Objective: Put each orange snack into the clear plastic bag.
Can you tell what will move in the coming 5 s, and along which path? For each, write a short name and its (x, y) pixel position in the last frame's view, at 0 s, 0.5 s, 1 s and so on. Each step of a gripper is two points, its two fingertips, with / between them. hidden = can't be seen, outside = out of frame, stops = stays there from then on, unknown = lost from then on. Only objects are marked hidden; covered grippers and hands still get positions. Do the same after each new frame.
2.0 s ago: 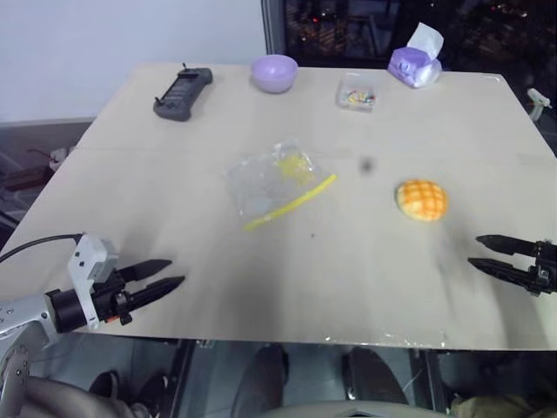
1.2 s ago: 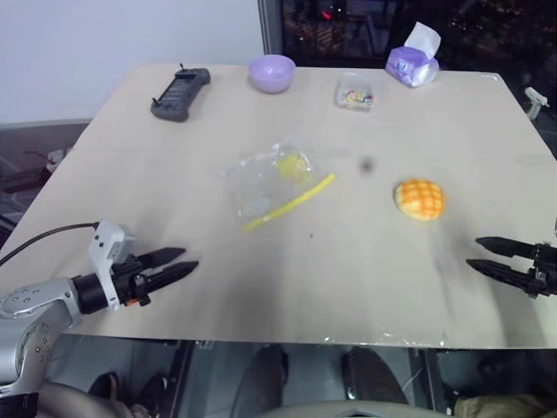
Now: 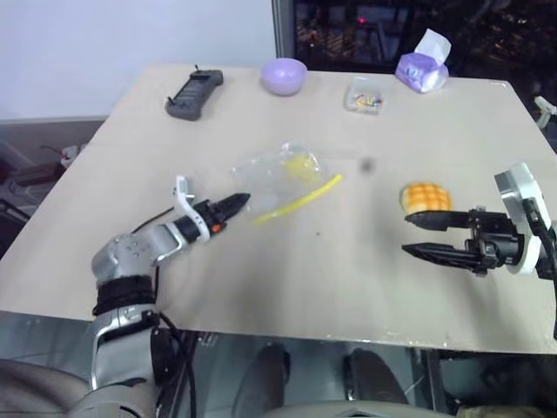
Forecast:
clear plastic bag with yellow zipper: (284, 181) (299, 180) (310, 178) (308, 174) (306, 170) (307, 170) (308, 172) (311, 178) (300, 163) stops
orange checkered bun: (426, 202) (430, 203) (430, 203) (429, 202) (428, 201) (426, 199) (426, 199) (417, 195) stops
left gripper: (246, 195)/(251, 194) (272, 186)/(276, 185) (279, 182)/(283, 180) (283, 175)/(287, 173) (286, 169)/(291, 165) (287, 171)/(291, 168) (289, 175)/(292, 172) (267, 195)/(272, 196) (274, 145)/(284, 149) (280, 170)/(290, 182) (292, 179)/(301, 191)
right gripper: (404, 218)/(401, 247) (406, 221)/(403, 250) (401, 219)/(393, 245) (376, 199)/(366, 223) (351, 179)/(339, 200) (350, 176)/(339, 198) (352, 175)/(349, 188) (357, 174)/(355, 180) (341, 161)/(339, 165) (335, 166)/(333, 171) (335, 168)/(333, 172)

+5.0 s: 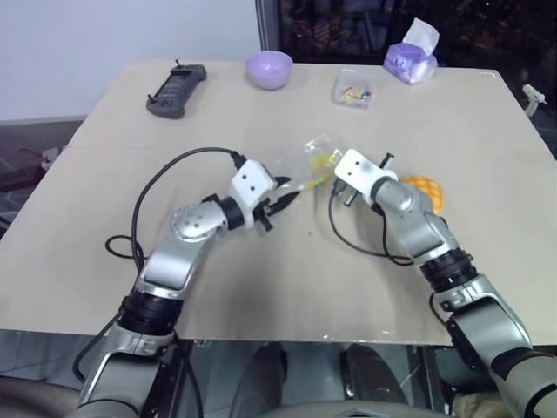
clear plastic bag with yellow zipper: (303, 165) (300, 164) (299, 165) (299, 166) (302, 166) (302, 166) (302, 166) (301, 166) (302, 168) (303, 173) (311, 176)
left gripper: (292, 179)/(301, 191) (291, 181)/(300, 193) (287, 182)/(296, 193) (289, 184)/(293, 190) (288, 187)/(292, 192) (289, 190)/(292, 192) (289, 191)/(292, 194) (289, 193)/(292, 196) (292, 196)/(294, 198) (296, 199)/(298, 202) (303, 202)/(304, 206)
right gripper: (335, 168)/(333, 172) (335, 169)/(333, 173) (334, 170)/(333, 175) (333, 171)/(332, 175) (331, 173)/(330, 176) (318, 180)/(315, 183) (315, 182)/(313, 184) (313, 183)/(311, 186) (314, 186)/(312, 189) (317, 188)/(315, 192) (323, 181)/(318, 195)

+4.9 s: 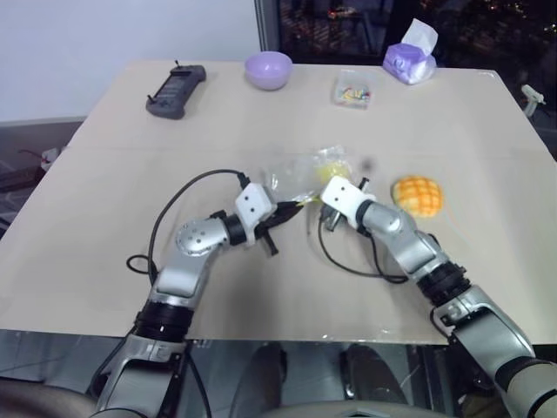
clear plastic bag with yellow zipper: (311, 176) (313, 178) (310, 164) (310, 161) (309, 163) (309, 163) (311, 165) (314, 168) (319, 172) (324, 177) (333, 181)
orange checkered bun: (418, 196) (418, 196) (419, 197) (419, 197) (419, 198) (419, 199) (385, 194) (355, 188) (345, 182) (335, 176) (333, 178)
left gripper: (302, 202)/(304, 206) (305, 202)/(307, 206) (297, 190)/(300, 192) (295, 185)/(297, 188) (296, 187)/(298, 190) (296, 188)/(298, 192) (300, 190)/(302, 194) (307, 194)/(310, 197) (319, 199)/(321, 202) (330, 204)/(332, 208) (336, 205)/(336, 209)
right gripper: (323, 187)/(319, 195) (321, 158)/(312, 192) (334, 156)/(320, 194) (395, 163)/(371, 190) (435, 179)/(406, 192) (429, 190)/(413, 194) (389, 186)/(381, 189) (358, 178)/(349, 183) (349, 173)/(339, 179) (340, 168)/(328, 175) (359, 172)/(344, 187)

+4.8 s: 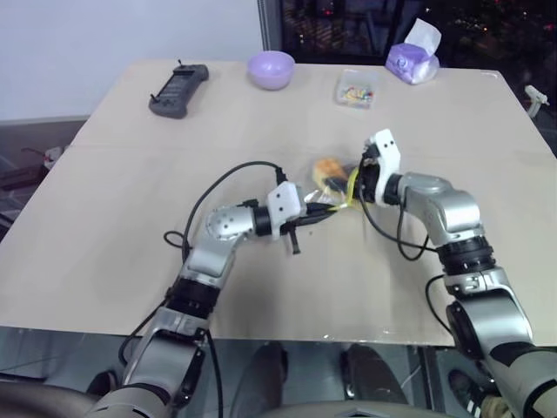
clear plastic bag with yellow zipper: (329, 179) (339, 183) (343, 185) (342, 184) (343, 184) (350, 170) (358, 153) (365, 158) (372, 159) stops
orange checkered bun: (332, 176) (336, 182) (337, 184) (337, 184) (338, 184) (350, 173) (364, 158) (367, 166) stops
left gripper: (335, 206)/(336, 210) (336, 204)/(337, 209) (337, 204)/(338, 208) (337, 204)/(338, 208) (337, 204)/(338, 208) (329, 174)/(330, 179) (320, 137)/(321, 141) (320, 145)/(322, 149) (324, 162)/(326, 166) (326, 165)/(328, 169) (326, 168)/(328, 172)
right gripper: (339, 166)/(324, 180) (387, 181)/(374, 198) (393, 180)/(382, 202) (391, 166)/(381, 189) (385, 164)/(379, 184) (394, 146)/(390, 160) (407, 123)/(405, 130) (383, 137)/(381, 150) (334, 156)/(332, 179) (330, 156)/(328, 173) (328, 161)/(328, 171)

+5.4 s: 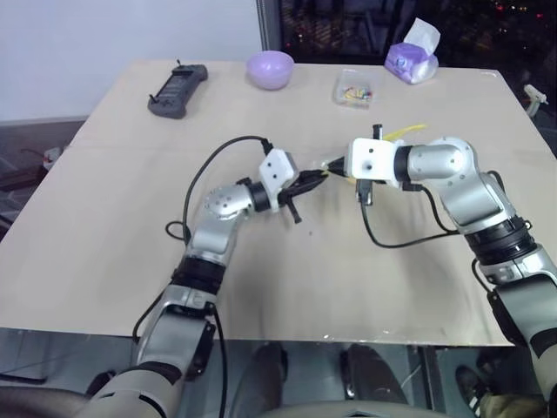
clear plastic bag with yellow zipper: (372, 163) (374, 172) (364, 187) stops
orange checkered bun: (367, 171) (368, 179) (370, 194) stops
left gripper: (326, 171)/(328, 175) (335, 176)/(337, 181) stops
right gripper: (327, 165)/(327, 169) (336, 160)/(338, 168) (346, 156)/(347, 179) (347, 165)/(342, 186) (347, 169)/(342, 187) (347, 173)/(342, 188) (345, 177)/(343, 182) (344, 171)/(340, 181) (342, 165)/(338, 179) (344, 166)/(339, 181) (344, 171)/(341, 182)

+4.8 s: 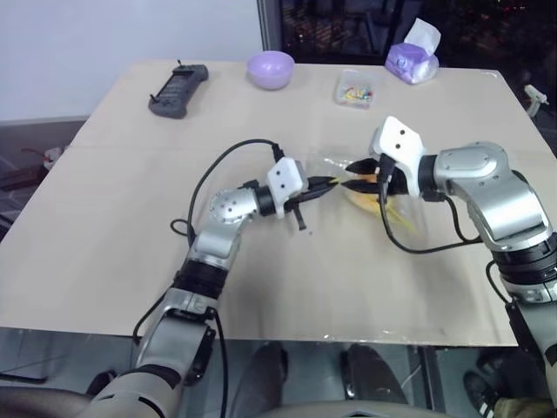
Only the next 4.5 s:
clear plastic bag with yellow zipper: (366, 190) (366, 189) (366, 190) (366, 190) (365, 189) (360, 184) (354, 167) (348, 146) (343, 176) (341, 212)
orange checkered bun: (370, 193) (370, 193) (369, 193) (369, 193) (368, 192) (365, 187) (362, 173) (358, 156) (349, 176) (344, 201)
left gripper: (337, 178)/(339, 183) (337, 178)/(339, 183) (337, 179)/(339, 183) (337, 179)/(339, 184) (336, 179)/(338, 184) (321, 163)/(323, 167) (311, 145)/(313, 148) (303, 126)/(306, 130) (299, 177)/(304, 187) (293, 233)/(301, 249)
right gripper: (345, 169)/(340, 184) (343, 175)/(341, 179) (345, 172)/(342, 183) (346, 171)/(342, 185) (345, 176)/(343, 183) (358, 176)/(356, 182) (378, 154)/(376, 160) (399, 127)/(398, 132) (402, 176)/(397, 189) (406, 232)/(394, 260)

